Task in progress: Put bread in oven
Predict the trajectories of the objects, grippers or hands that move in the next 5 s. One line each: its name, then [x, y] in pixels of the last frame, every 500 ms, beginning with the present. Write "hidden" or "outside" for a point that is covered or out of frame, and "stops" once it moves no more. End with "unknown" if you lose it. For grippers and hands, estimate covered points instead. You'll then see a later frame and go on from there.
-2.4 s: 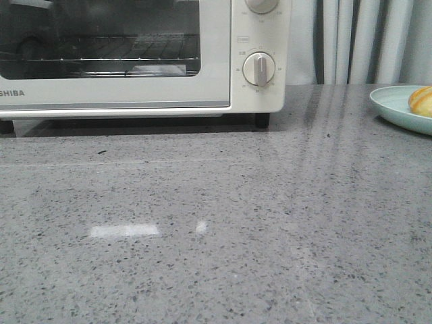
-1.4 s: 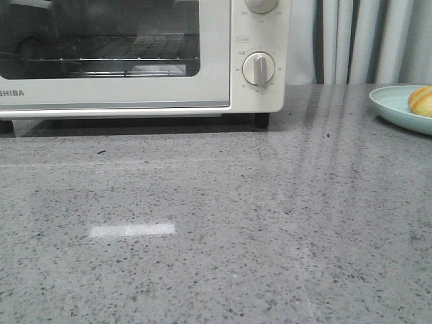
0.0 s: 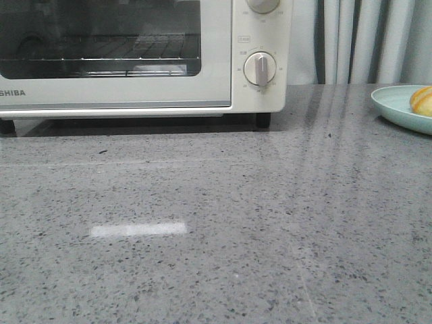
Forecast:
oven door with glass window: [113, 53] [113, 53] [113, 53] [113, 54] [114, 97] [115, 135] [116, 146] stops

